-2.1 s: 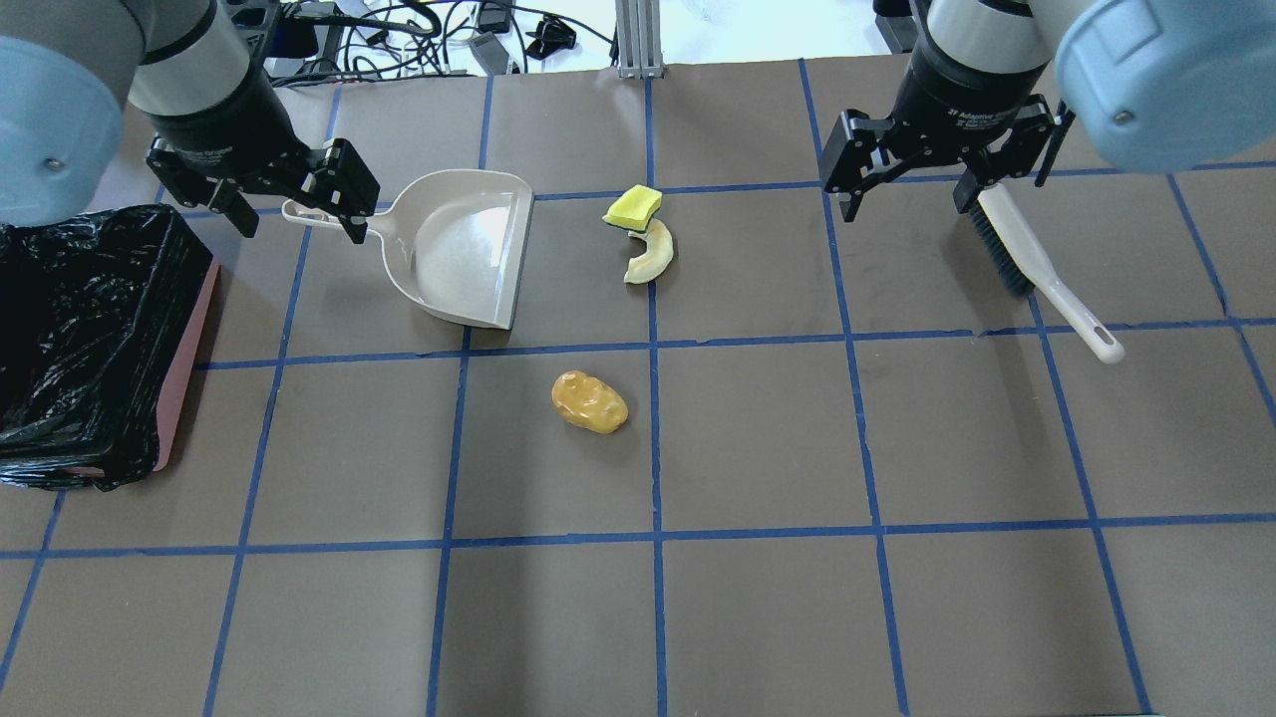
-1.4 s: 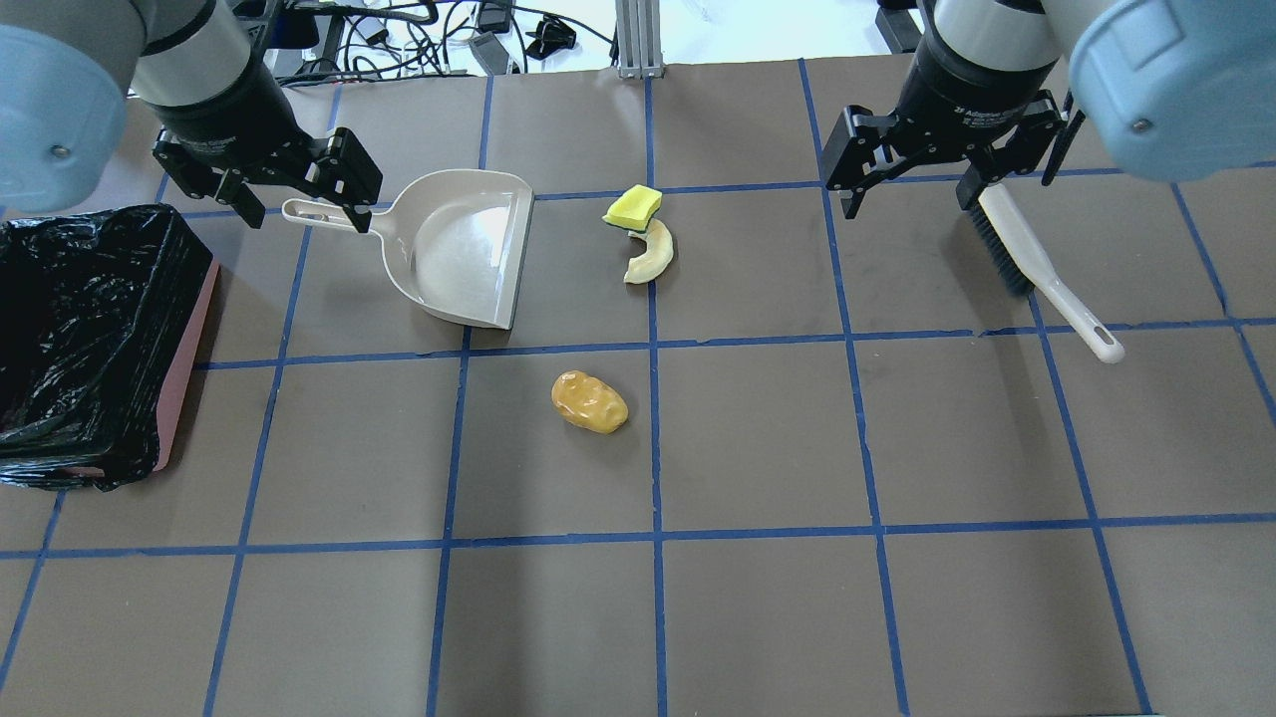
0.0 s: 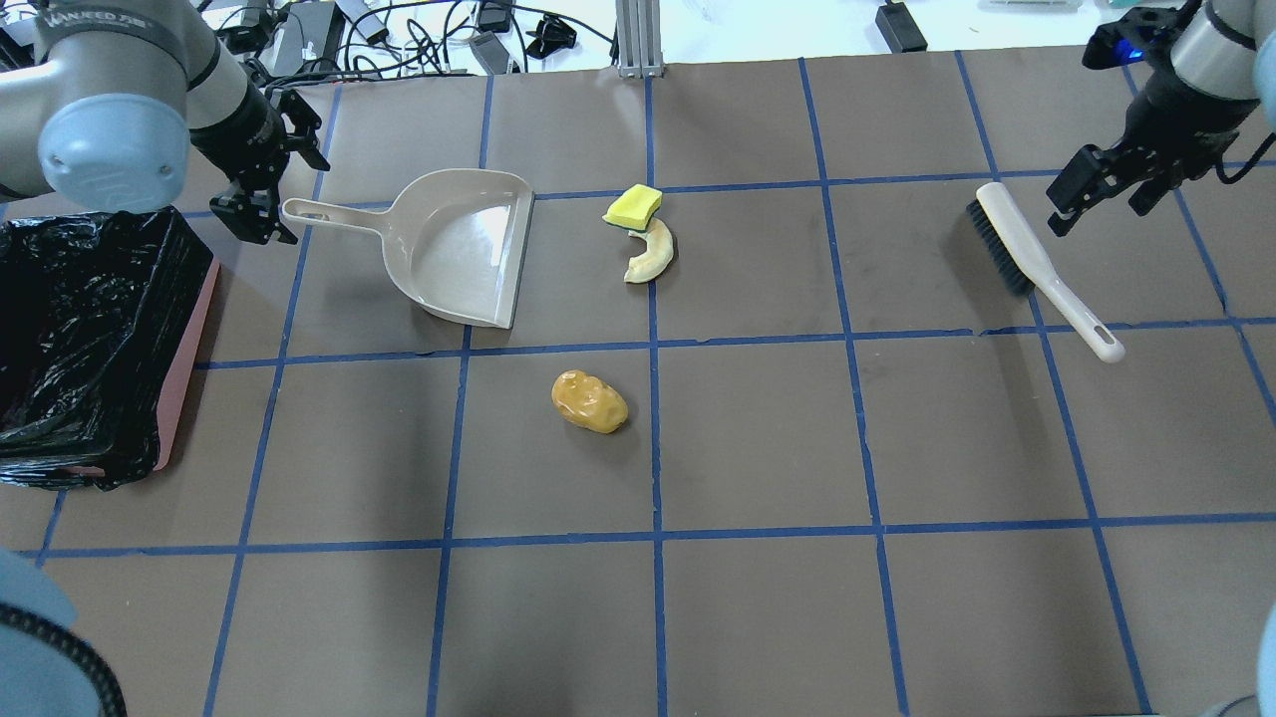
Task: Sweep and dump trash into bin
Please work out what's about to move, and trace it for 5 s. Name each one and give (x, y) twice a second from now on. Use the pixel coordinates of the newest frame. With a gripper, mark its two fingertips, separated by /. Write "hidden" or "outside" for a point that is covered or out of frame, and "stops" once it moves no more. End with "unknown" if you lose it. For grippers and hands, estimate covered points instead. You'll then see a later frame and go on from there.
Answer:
beige dustpan: (443, 243) (443, 243) (443, 243) (443, 243) (451, 231) (467, 226) (487, 232) (503, 234) (517, 235) stops
white hand brush with black bristles: (1035, 263) (1035, 263) (1035, 263) (1035, 263) (1034, 264) (1027, 257) (1016, 241) (924, 239) (817, 239) (695, 228) (600, 253)
yellow sponge piece: (632, 207) (632, 207) (632, 207) (632, 207) (632, 207) (632, 207) (632, 207) (632, 207) (632, 207) (628, 208) (559, 224)
pale curved bread piece: (652, 253) (652, 253) (652, 253) (652, 253) (652, 253) (652, 253) (652, 253) (652, 253) (652, 253) (648, 254) (573, 264)
robot's left gripper: (293, 241)/(322, 174) (313, 222)/(331, 160) (311, 232)/(326, 173) (316, 244)/(330, 188) (333, 228)/(338, 203) (337, 216)/(342, 194) (379, 208)/(385, 186) (402, 215)/(407, 193) stops
robot's right gripper: (1058, 228)/(1134, 209) (1041, 277)/(1107, 255) (1067, 318)/(1131, 293) (1064, 339)/(1116, 318) (1064, 346)/(1109, 329) (1082, 345)/(1101, 337) (1049, 318)/(1071, 312) (925, 316)/(948, 312) (794, 316)/(817, 314) (702, 309)/(723, 308) (603, 333)/(625, 331)

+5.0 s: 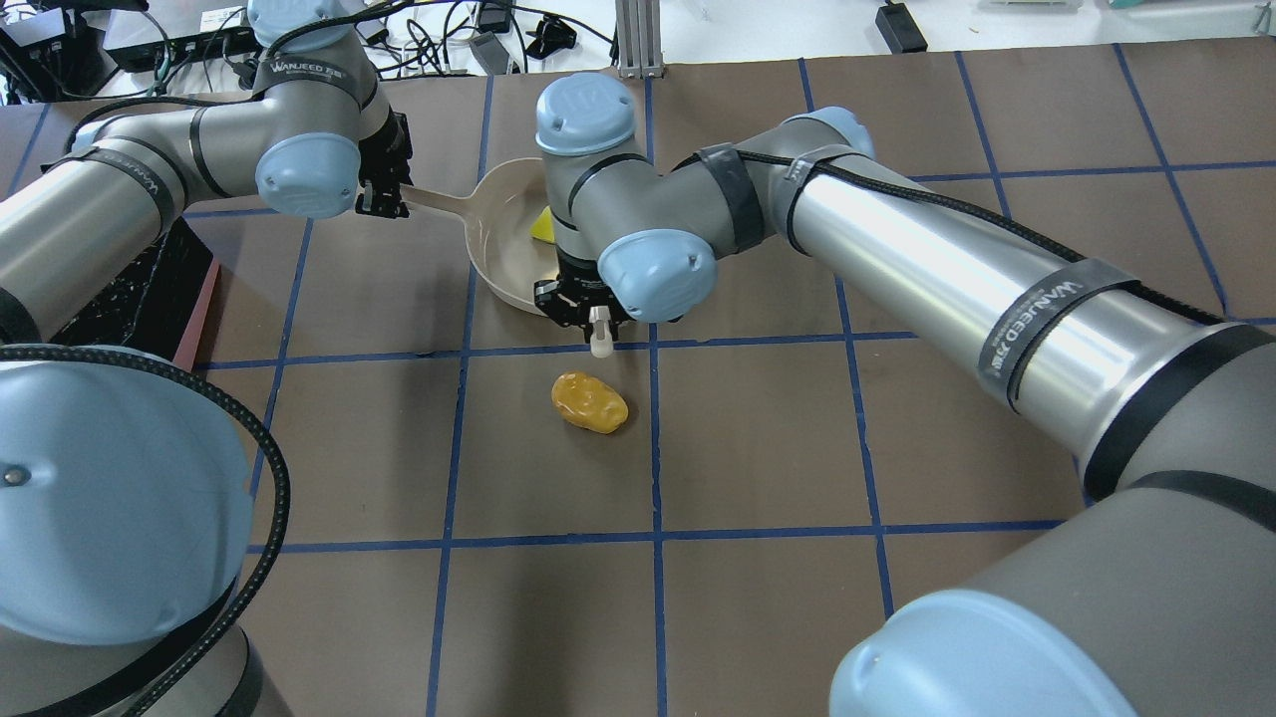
beige dustpan: (518, 235) (515, 236) (503, 249) (475, 286) (474, 333) (477, 350) (480, 359) (481, 358) (481, 355) (483, 353) (492, 358)
white hand brush with black bristles: (594, 255) (602, 237) (623, 221) (670, 210) (690, 286) (674, 350) (650, 408) (616, 438) (571, 411) (525, 358) (541, 340)
yellow sponge piece: (554, 225) (540, 213) (521, 216) (493, 250) (492, 296) (495, 312) (498, 321) (498, 321) (497, 315) hidden hidden
pale curved bread piece: (568, 265) (543, 253) (518, 256) (491, 290) (492, 337) (496, 354) (500, 363) (498, 362) (502, 359) hidden hidden
golden-brown potato-shaped lump: (590, 402) (590, 402) (590, 402) (590, 402) (590, 402) hidden hidden (590, 402) hidden (503, 407) (506, 412)
robot's left gripper: (403, 215)/(408, 194) (403, 214)/(409, 193) (389, 211)/(397, 190) (350, 253)/(361, 232) (349, 301)/(359, 279) (357, 339)/(365, 315) (356, 339)/(364, 315) (355, 335)/(363, 312) (357, 333)/(364, 310) (362, 332)/(368, 308) (369, 339)/(376, 316)
robot's right gripper: (596, 333)/(618, 332) (547, 327)/(570, 326) (639, 312)/(666, 311) (685, 316)/(715, 313) (693, 370)/(722, 370) (651, 451)/(677, 459) (592, 460)/(612, 472) (555, 489)/(576, 501) (522, 481)/(543, 491) (481, 427)/(502, 436) (502, 414)/(523, 422)

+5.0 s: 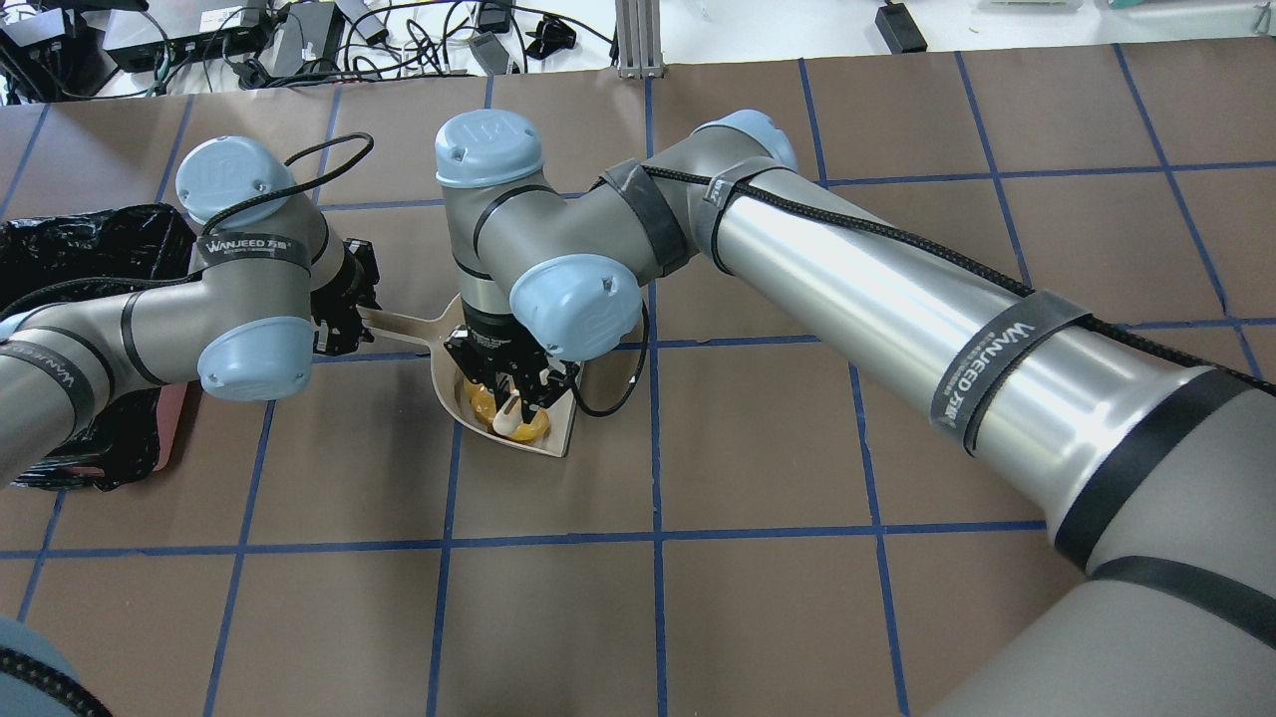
beige dustpan: (492, 358) (482, 310) (466, 262) (303, 239) (152, 239) (59, 265) (20, 271) (12, 261) (15, 239) (17, 217) (20, 195)
white hand brush with black bristles: (542, 339) (667, 256) (790, 178) (898, 193) (984, 208) (1021, 223) (1036, 232) (1035, 235) (1034, 240) (1033, 245) (1033, 251)
yellow sponge piece: hidden hidden (482, 230) (325, 205) (176, 200) (81, 222) (43, 227) (38, 217) (38, 222) (38, 228) (38, 233)
pale curved bread piece: hidden hidden (481, 268) (311, 247) (150, 244) (54, 265) (20, 268) (14, 257) (32, 287) (50, 317) (69, 347)
golden-brown potato-shaped lump: (506, 412) (493, 362) (473, 314) (286, 295) (110, 296) (19, 320) (0, 325) (0, 315) (8, 334) (16, 352) (23, 371)
robot's left gripper: (370, 339)/(377, 316) (375, 323)/(382, 300) (331, 255)/(339, 231) (176, 208)/(188, 183) (2, 210)/(18, 184) outside outside outside outside outside outside
robot's right gripper: (506, 410)/(527, 418) (614, 340)/(638, 343) (785, 264)/(810, 264) (902, 264)/(925, 263) (1012, 290)/(1035, 288) (1052, 303)/(1074, 300) (1066, 309)/(1089, 307) (1062, 313)/(1085, 312) (1059, 316)/(1084, 314) (1044, 316)/(1102, 312) (1070, 285)/(1148, 278)

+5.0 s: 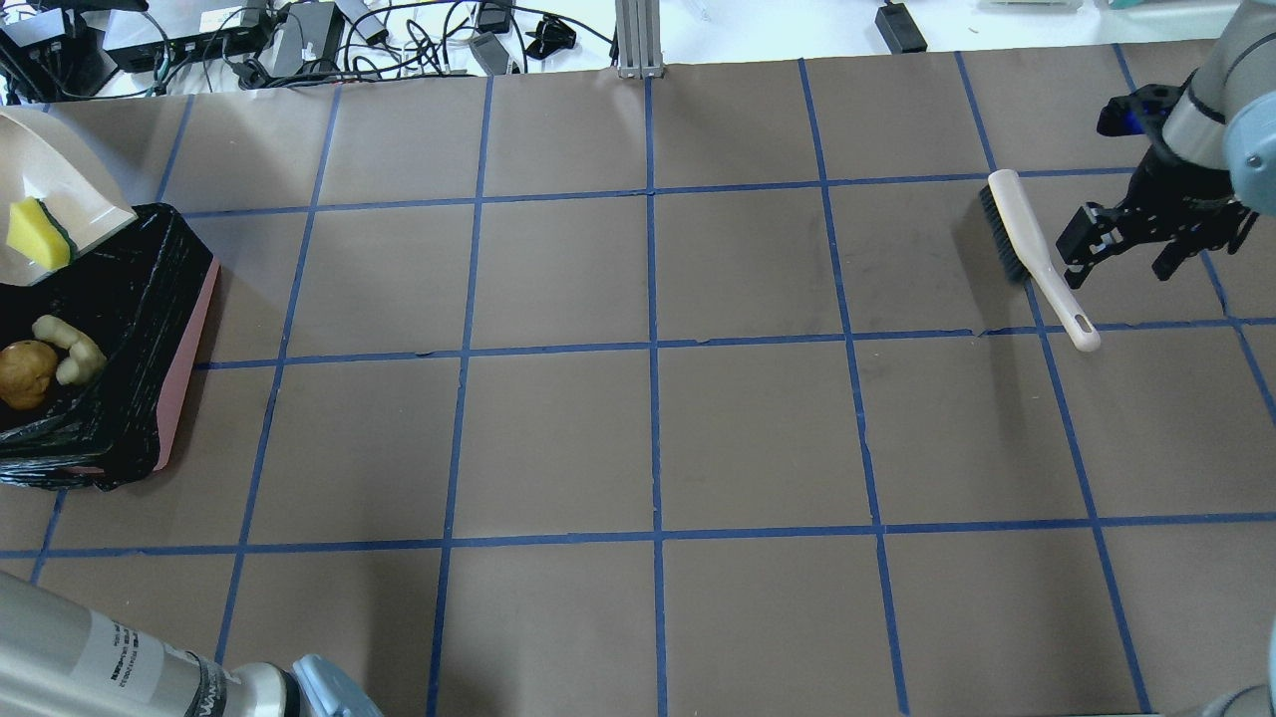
beige dustpan: (20, 193) (18, 178) (17, 182) (11, 188) (20, 193) (118, 194) (275, 191) (352, 202) (392, 212) (435, 214) (445, 218)
yellow sponge piece: (38, 233) (28, 229) (57, 245) (134, 267) (136, 279) stops
robot's left gripper: outside outside outside outside outside outside (135, 110)/(151, 85) (222, 181)/(231, 157) (273, 210)/(278, 188) (321, 223)/(324, 202) (327, 225)/(330, 203)
robot's right gripper: (1074, 281)/(1155, 274) (1139, 209)/(1245, 200) (971, 168)/(1084, 163) (869, 167)/(983, 161) (853, 184)/(960, 178) (838, 167)/(944, 160) (831, 163)/(936, 152) (863, 180)/(973, 162) (867, 185)/(978, 167) stops

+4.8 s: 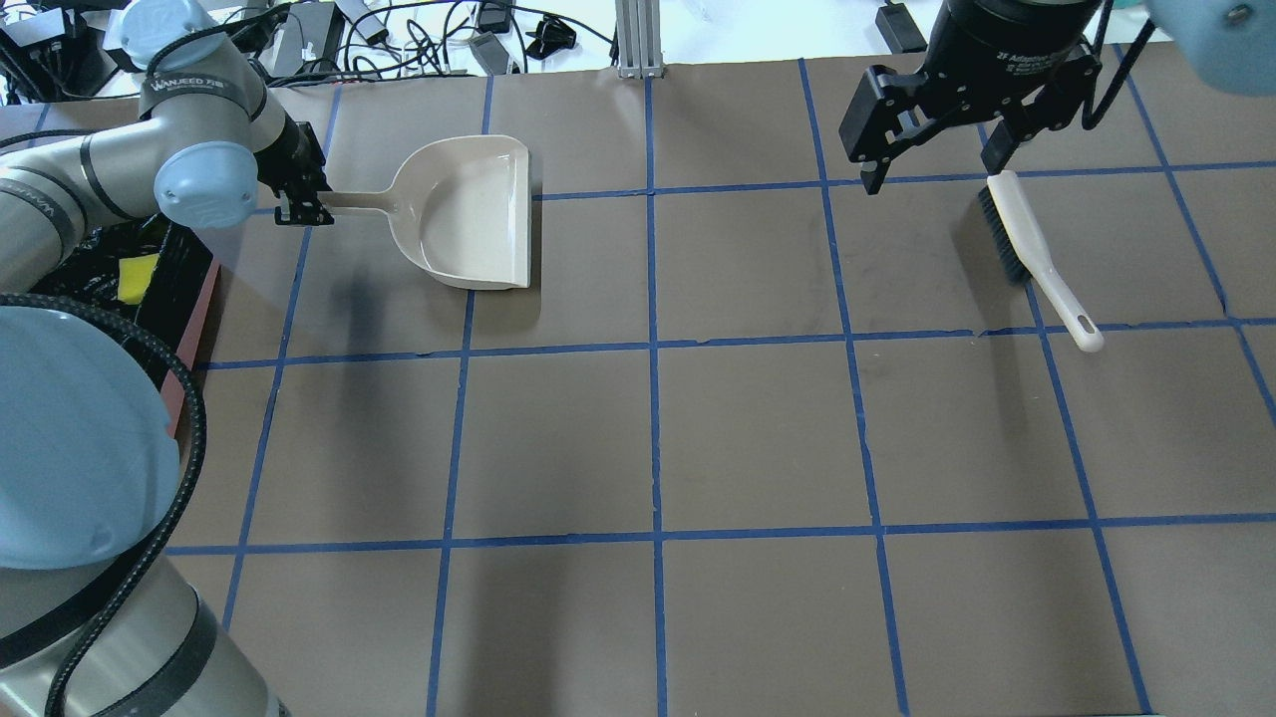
beige dustpan: (447, 211) (445, 225) (444, 235) (441, 240) (440, 247) (432, 257) (423, 261) stops
robot's left gripper: (328, 223)/(330, 202) (325, 226)/(329, 204) (328, 238)/(333, 217) (322, 240)/(326, 219) (321, 243)/(326, 222) (306, 250)/(312, 230) (295, 250)/(304, 223) (302, 206)/(336, 159) (296, 169)/(364, 128) (346, 162)/(430, 135) (325, 186)/(418, 185)

